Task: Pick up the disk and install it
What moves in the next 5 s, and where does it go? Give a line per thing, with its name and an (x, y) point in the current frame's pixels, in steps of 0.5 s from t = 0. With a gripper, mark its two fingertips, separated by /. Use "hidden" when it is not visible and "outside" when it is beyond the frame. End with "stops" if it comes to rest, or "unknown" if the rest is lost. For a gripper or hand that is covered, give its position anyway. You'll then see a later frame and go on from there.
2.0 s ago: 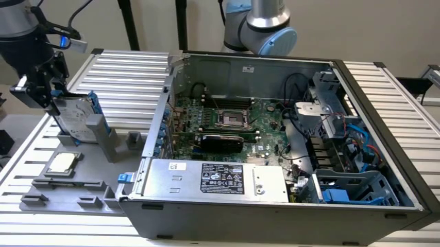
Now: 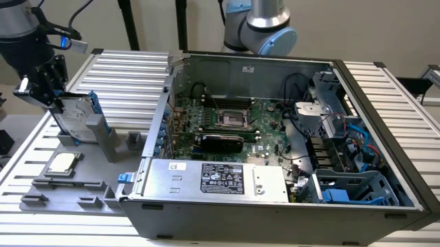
hard drive in blue caddy: (81, 118) (81, 118) (81, 117) (81, 118) (80, 118) (80, 118) (80, 118) (80, 118) (78, 113) (76, 108) (74, 104)
gripper: (65, 103)/(59, 112) (65, 104)/(59, 112) (64, 105)/(59, 112) (63, 106)/(59, 113) (63, 106)/(59, 114) (63, 106)/(58, 114) (63, 106)/(59, 114) (63, 106)/(58, 113) (62, 104)/(57, 112) (60, 101)/(55, 108) (57, 94)/(52, 101)

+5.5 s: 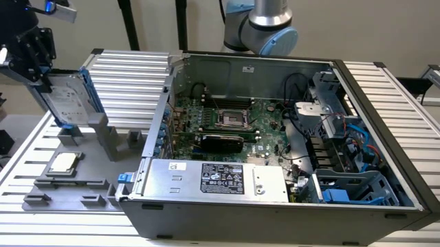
hard drive in blue caddy: (71, 99) (72, 90) (73, 81) (78, 74) (86, 67) (97, 64) (108, 61) (118, 56) (127, 47) (139, 42) (152, 42)
gripper: (53, 86)/(48, 93) (52, 77)/(46, 84) (51, 68)/(46, 75) (57, 58)/(51, 65) (65, 51)/(60, 57) (76, 47)/(71, 54) (88, 46)/(83, 53) (98, 39)/(94, 46) (107, 27)/(103, 33) (119, 22)/(115, 28) (133, 22)/(129, 29)

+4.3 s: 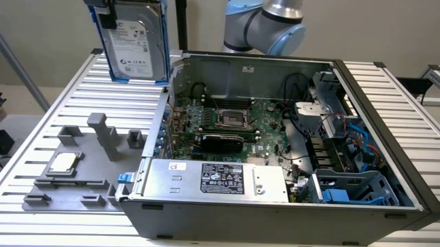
hard drive in blue caddy: (133, 42) (147, 42) (161, 42) (174, 42) (188, 42) (201, 44) (214, 46) (228, 48) (239, 51) (248, 56) (258, 60)
gripper: (114, 22)/(110, 28) (127, 22)/(124, 28) (141, 23)/(138, 29) (155, 23)/(152, 30) (168, 24)/(167, 30) (182, 25)/(180, 31) (195, 27)/(194, 33) (208, 29)/(208, 36) (221, 32)/(222, 39) (230, 36)/(231, 44) (238, 42)/(240, 50)

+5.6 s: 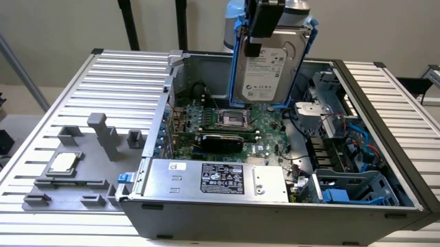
hard drive in blue caddy: (270, 66) (279, 69) (288, 73) (296, 76) (302, 82) (309, 87) (314, 93) (319, 100) (325, 107) (333, 114) (341, 121)
gripper: (248, 47)/(250, 55) (257, 50)/(260, 58) (266, 53)/(269, 62) (273, 57)/(276, 65) (279, 60)/(282, 69) (285, 65)/(288, 74) (290, 71)/(295, 82) (295, 78)/(300, 89) (300, 84)/(305, 96) (306, 90)/(311, 103) (313, 97)/(319, 110)

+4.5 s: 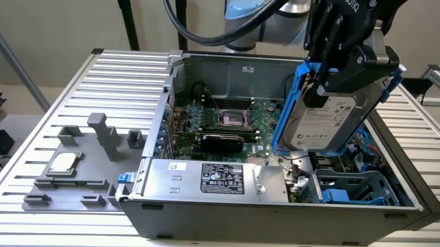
hard drive in blue caddy: (333, 114) (341, 121) (351, 127) (362, 133) (379, 137) (389, 140) (396, 143) (395, 144) (392, 146) (391, 148) (389, 150)
gripper: (306, 90)/(311, 103) (313, 97)/(319, 110) (321, 104)/(327, 118) (335, 109)/(342, 124) (354, 112)/(363, 127) (371, 115)/(380, 130) (377, 118)/(387, 133) (377, 119)/(387, 134) (375, 121)/(385, 136) (374, 124)/(383, 139) (373, 125)/(381, 140)

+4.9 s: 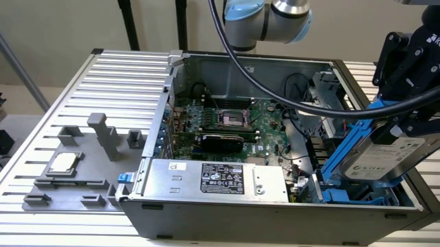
hard drive in blue caddy: (390, 150) (388, 151) (387, 152) (386, 153) (385, 153) (384, 154) (382, 155) (381, 156) (380, 157) stops
gripper: (373, 125)/(382, 140) (372, 127)/(381, 141) (372, 128)/(380, 142) (370, 129)/(379, 144) (369, 130)/(378, 145) (369, 131)/(377, 146) (367, 132)/(376, 147) (366, 133)/(375, 147) (365, 134)/(373, 148) (363, 135)/(372, 149) (362, 136)/(370, 150)

